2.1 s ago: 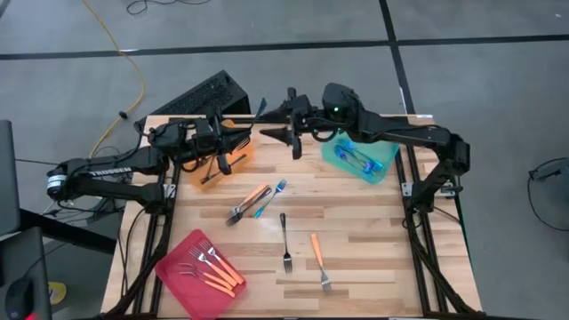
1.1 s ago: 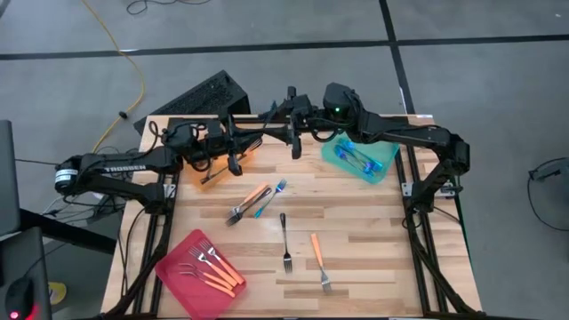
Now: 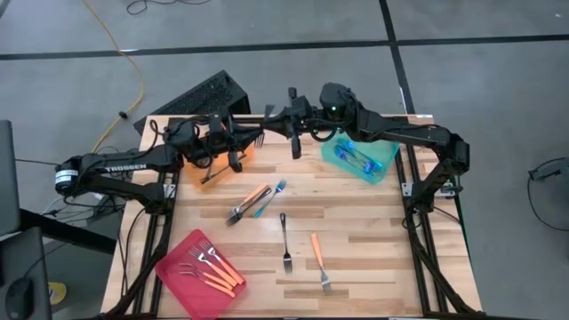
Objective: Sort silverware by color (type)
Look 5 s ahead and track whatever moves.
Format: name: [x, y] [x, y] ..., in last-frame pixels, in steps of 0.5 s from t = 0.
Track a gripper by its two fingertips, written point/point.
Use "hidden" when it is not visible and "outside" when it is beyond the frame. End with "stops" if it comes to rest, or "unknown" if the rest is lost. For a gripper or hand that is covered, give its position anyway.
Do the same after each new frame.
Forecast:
dark iridescent fork: [263, 126] [285, 111] [311, 95] [351, 117] [360, 137] [362, 142] [363, 147] stops
robot's left gripper: [261, 129]/[261, 129] [250, 122]/[252, 125] [238, 121]/[241, 124] stops
robot's right gripper: [259, 126]/[259, 126] [269, 98]/[270, 98] [303, 96]/[303, 96] [342, 114]/[343, 114] [356, 132]/[356, 131] [364, 138]/[365, 137] [365, 145]/[365, 144] [363, 147]/[363, 146] [361, 147]/[362, 145] stops

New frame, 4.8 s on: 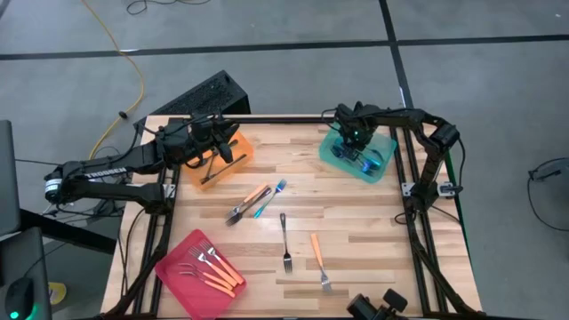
robot's left gripper: [235, 121]/[238, 124] [235, 121]/[238, 124] [234, 121]/[237, 124] [234, 121]/[237, 124] [237, 129]/[240, 132] [235, 147]/[237, 150] [235, 156]/[237, 159] [239, 169]/[241, 172] [244, 181]/[247, 187] [244, 192]/[248, 199] [246, 196]/[250, 203]
robot's right gripper: [359, 148]/[361, 146] [356, 145]/[358, 143] [356, 147]/[358, 144] [354, 148]/[358, 142] [341, 125]/[345, 120] [315, 101]/[319, 94] [310, 140]/[309, 132] [308, 160]/[306, 151] stops

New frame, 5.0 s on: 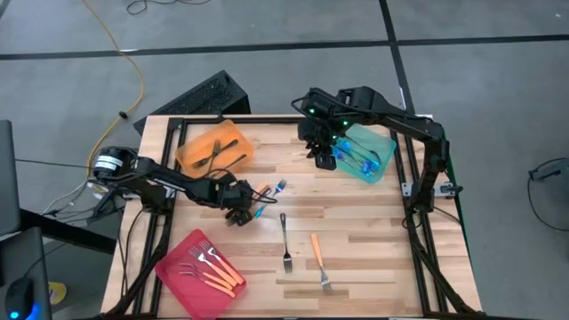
orange-handled fork: [248, 200] [248, 200] [249, 200] [249, 182] [242, 144] [225, 132] [224, 133] [228, 136] [232, 139] stops
robot's left gripper: [246, 196]/[250, 203] [247, 199]/[250, 205] [248, 199]/[248, 200] [250, 184]/[250, 185] [242, 148]/[242, 148] [223, 130]/[224, 131] [223, 132]/[223, 133] [228, 137]/[228, 138] [233, 139]/[233, 140] stops
robot's right gripper: [308, 159]/[307, 151] [308, 159]/[307, 151] [307, 159]/[306, 150] [304, 155]/[303, 147] [280, 137]/[280, 128] [252, 118]/[250, 107] [234, 129]/[232, 113] [227, 137]/[225, 118] [224, 140]/[222, 121] [224, 139]/[223, 123] [225, 136]/[224, 132]

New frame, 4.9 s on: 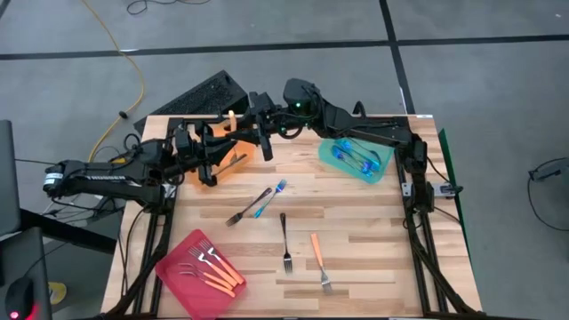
orange-handled fork: [233, 139] [239, 134] [246, 129] [255, 132] [258, 148] [247, 175] [232, 207] [218, 240] [214, 255] stops
robot's left gripper: [233, 138]/[233, 139] [236, 136]/[237, 142] [235, 138]/[237, 146] [221, 135]/[225, 140] [210, 138]/[215, 142] [213, 144]/[217, 149] [214, 150]/[218, 155] [217, 158]/[220, 163] [218, 162]/[221, 168] stops
robot's right gripper: [225, 135]/[224, 128] [226, 139]/[226, 134] [232, 121]/[232, 117] [245, 126]/[247, 123] [246, 148]/[248, 144] [235, 171]/[236, 167] [227, 199]/[229, 194] [202, 245]/[203, 241] [202, 250]/[203, 247] [203, 254]/[204, 251] [203, 256]/[203, 252]

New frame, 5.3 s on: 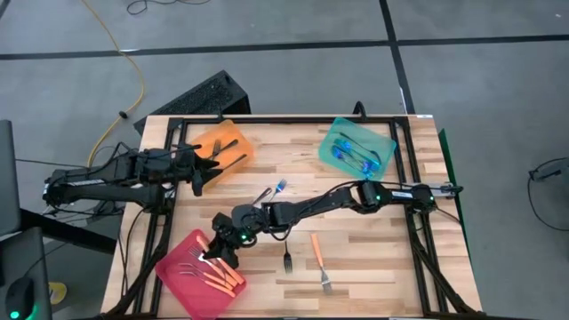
orange-handled fork: [215, 258] [216, 260] [216, 260] [217, 260] [219, 262] [220, 264] [219, 265] [217, 268] stops
robot's right gripper: [203, 257]/[203, 253] [202, 260]/[202, 257] [205, 258]/[206, 256] [206, 255]/[208, 253] [206, 255]/[208, 252] [204, 252]/[207, 246] [204, 250]/[207, 243] [202, 244]/[205, 237] [203, 242]/[205, 236] [232, 222]/[234, 213] [279, 203]/[281, 191]

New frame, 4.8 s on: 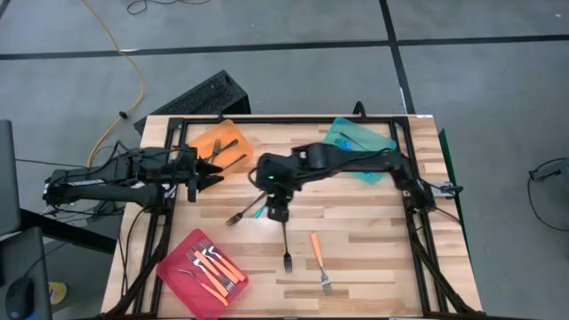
black metal fork: [248, 207] [248, 207] [248, 207] [248, 207] [248, 207] [248, 207] [248, 207] [245, 207] [242, 207] [239, 207] [240, 192]
robot's left gripper: [222, 170]/[223, 177] [226, 173]/[227, 181] [237, 182]/[238, 190] [239, 184]/[242, 192] [245, 193]/[247, 201] [247, 199]/[249, 208] [250, 205]/[252, 214] [250, 209]/[251, 213] [250, 211]/[250, 212] [240, 206]/[240, 206] [244, 193]/[244, 193]
robot's right gripper: [265, 209]/[266, 197] [301, 203]/[306, 191] [303, 219]/[312, 208] [302, 223]/[311, 212] [300, 223]/[307, 211] [300, 226]/[308, 215] [300, 227]/[308, 215] [300, 225]/[308, 213] [300, 225]/[308, 213] [299, 223]/[307, 212] [298, 220]/[306, 208]

